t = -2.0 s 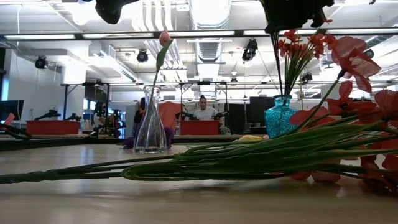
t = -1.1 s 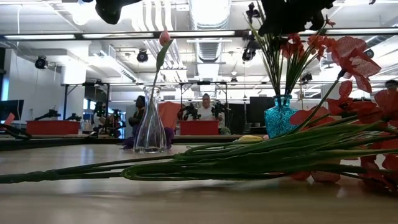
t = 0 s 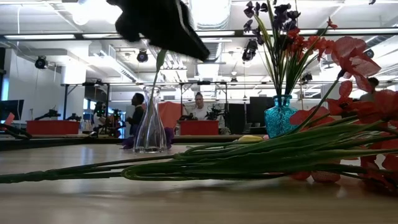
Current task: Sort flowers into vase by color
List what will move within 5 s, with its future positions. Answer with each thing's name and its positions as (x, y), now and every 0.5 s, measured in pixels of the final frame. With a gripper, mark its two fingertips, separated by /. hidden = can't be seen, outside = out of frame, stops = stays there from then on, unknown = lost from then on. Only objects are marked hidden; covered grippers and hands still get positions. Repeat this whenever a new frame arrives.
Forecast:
yellow tulip: (235, 142) (235, 142) (235, 142) (238, 141) (246, 126) (252, 92) (240, 58) (228, 23) (221, 9) (218, 9) (206, 11)
robot's left gripper: (208, 58)/(206, 64) (223, 116)/(218, 130) (226, 133)/(221, 146) (228, 147)/(224, 156) (227, 152)/(227, 152) (257, 62)/(257, 62) outside outside outside outside outside

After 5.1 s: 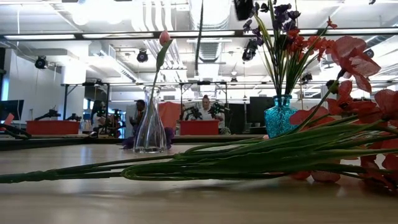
yellow tulip: (202, 11) (182, 11) (157, 25) (158, 37) (158, 50) (159, 62) (159, 72) (159, 72) (159, 72) hidden (159, 72)
large red flower bunch: (280, 144) (280, 144) (280, 144) (280, 144) (280, 144) (280, 144) (280, 144) (280, 144) (280, 144) (278, 130) (275, 95)
robot's left gripper: outside (133, 7)/outside (126, 25)/(124, 14) (126, 28)/(125, 16) (126, 29)/(125, 17) (129, 41)/(129, 31) (151, 54)/(145, 39) (158, 107)/(141, 104) (172, 134)/(140, 125) (180, 185)/(165, 192) (172, 176)/(171, 176)
robot's right gripper: outside outside (159, 10)/(159, 10) (160, 23)/(160, 24) (162, 29)/(169, 37) (181, 19)/(190, 35) (231, 7)/(236, 28) outside/(294, 26) outside/(331, 9) outside outside

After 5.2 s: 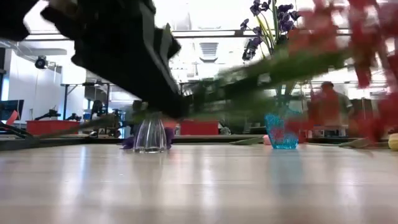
large red flower bunch: (274, 81) (245, 59) (216, 37) (187, 16) (219, 13) (252, 10) (279, 9) (284, 15) (288, 22) (288, 26) (288, 30)
robot's left gripper: (179, 118)/(179, 118) outside outside outside outside outside outside (223, 2)/outside (210, 15)/(218, 10) (201, 3)/outside outside
robot's right gripper: outside outside outside outside outside outside outside (291, 14)/(291, 14) (285, 22)/(285, 22) (281, 26)/(281, 26) (277, 27)/(282, 29)

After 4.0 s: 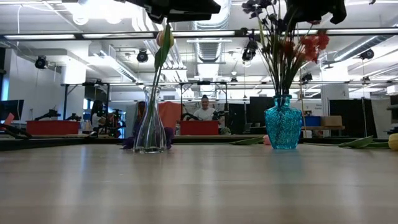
large red flower bunch: (288, 22) (288, 26) (288, 30) (287, 34) (290, 42) (290, 44) (291, 46) (293, 47) stops
robot's left gripper: (210, 15)/(218, 10) (201, 3)/outside outside outside outside outside outside (165, 4)/outside (153, 7)/(158, 0) (103, 56)/(98, 57) (99, 91)/(94, 98)
robot's right gripper: (285, 22)/(285, 22) (281, 26)/(281, 26) (277, 27)/(282, 29) (274, 29)/(284, 34) (280, 38)/(291, 47) (284, 33)/(294, 44) (293, 40)/(303, 48) (306, 46)/(310, 51) (333, 16)/(337, 32) outside/(355, 19) outside/(371, 6)

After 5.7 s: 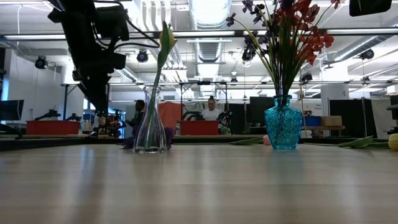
purple flower bunch: (148, 139) (148, 139) (148, 139) (148, 139) (148, 139) (157, 138) (156, 100) (141, 38) hidden hidden hidden
robot's left gripper: (97, 107)/(101, 109) (105, 77)/(111, 75) (125, 79)/(127, 77) (126, 123)/(122, 122) (128, 145)/(119, 147) (123, 146)/(122, 146) (121, 119)/(121, 119) (127, 45)/(127, 45) outside outside outside
robot's right gripper: outside/(368, 8) outside/(366, 8) outside/(364, 9) outside/(365, 8) outside/(365, 9) outside/(363, 8) outside/(361, 1) outside outside outside outside

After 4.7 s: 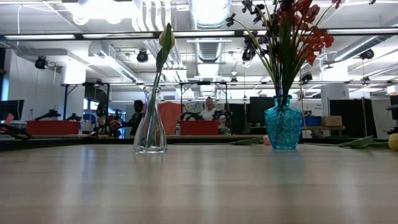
purple flower bunch: hidden hidden hidden hidden hidden hidden (291, 5) (306, 6) (325, 7) (327, 7) (326, 13)
robot's left gripper: outside outside outside outside outside outside outside (247, 20)/(276, 14) (255, 28)/(291, 22) (260, 61)/(302, 61) (279, 81)/(319, 82)

